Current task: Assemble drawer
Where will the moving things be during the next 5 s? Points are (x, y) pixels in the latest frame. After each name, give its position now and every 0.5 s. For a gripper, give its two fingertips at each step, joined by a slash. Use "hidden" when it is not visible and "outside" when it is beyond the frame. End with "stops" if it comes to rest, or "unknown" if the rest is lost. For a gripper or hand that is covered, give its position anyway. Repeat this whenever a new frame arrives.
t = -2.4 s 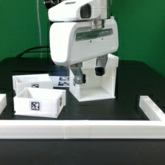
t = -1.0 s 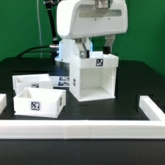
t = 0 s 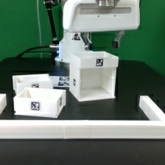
white drawer housing: (94, 76) (94, 76) (94, 76) (94, 76) (95, 77) (96, 77) (96, 79) (97, 87) (105, 93) (105, 91) (105, 90)
gripper: (93, 49)/(114, 48) (97, 50)/(118, 49) (97, 54)/(118, 53) (99, 59)/(118, 58) (109, 61)/(112, 61) (110, 61)/(111, 61) (110, 62)/(111, 62) (114, 70)/(115, 69) (124, 74)/(126, 74) (126, 73)/(127, 73) (125, 72)/(127, 72)

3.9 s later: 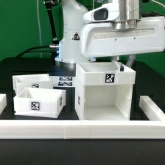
white drawer housing: (105, 93) (105, 92) (105, 90) (106, 89) (113, 89) (119, 88) (123, 90) (127, 93) (130, 95) stops
gripper: (124, 74)/(125, 74) (125, 73)/(127, 73) (125, 73)/(127, 72) (132, 73)/(134, 73) (136, 71)/(137, 71) (135, 71)/(136, 71) (137, 73)/(137, 73) (144, 76)/(145, 76) (147, 79)/(148, 79) (142, 79)/(153, 79) (130, 64)/(149, 61)

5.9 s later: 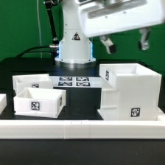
white drawer tray with knob: (40, 102) (40, 102) (40, 102) (40, 102) (40, 102) (40, 102) (40, 102) (39, 102) (37, 102) (35, 101) (36, 99)
gripper: (107, 51)/(132, 47) (71, 54)/(98, 51) (62, 59)/(89, 58) (47, 75)/(74, 76) (44, 83)/(70, 84) (45, 90)/(70, 92) (45, 101)/(69, 103) (46, 102)/(71, 105) (52, 103)/(61, 104) (56, 103)/(58, 103) (57, 102)/(58, 102)

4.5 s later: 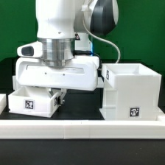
white drawer tray with knob: (35, 101) (36, 99) (37, 97) (42, 98) (47, 101) (55, 103) (59, 104) (64, 105) (69, 105) (74, 105) (78, 106)
gripper: (56, 103)/(58, 103) (57, 102)/(58, 102) (58, 97)/(60, 97) (60, 98)/(61, 98) (60, 98)/(61, 98) (60, 98)/(61, 98) (59, 99)/(59, 98) (57, 99)/(57, 98) (64, 99)/(64, 99) (64, 100)/(64, 99) (71, 101)/(71, 101)

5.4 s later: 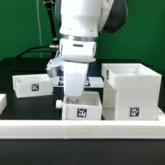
white drawer tray with knob: (81, 108) (79, 107) (76, 107) (74, 107) (79, 108) (82, 109) (85, 109) (91, 110) (93, 110) stops
gripper: (72, 102)/(72, 102) (73, 102)/(73, 102) (63, 103)/(63, 102) (67, 103)/(67, 102) (71, 104)/(71, 103) (74, 104)/(74, 103) (73, 104)/(73, 103) (81, 106)/(81, 105) (82, 106)/(82, 106) (82, 104)/(81, 103) (82, 105)/(81, 104)

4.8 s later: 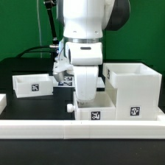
white drawer tray with knob: (93, 109) (94, 109) (95, 109) (96, 110) (94, 110) (99, 110) (98, 111) stops
gripper: (81, 104)/(81, 104) (82, 105)/(82, 104) (84, 105)/(84, 105) (85, 106)/(84, 105) (83, 106)/(83, 106) (86, 107)/(86, 106) (85, 106)/(83, 101) (84, 91)/(81, 84) (64, 86)/(60, 79) (49, 103)/(45, 92) (60, 113)/(55, 101)

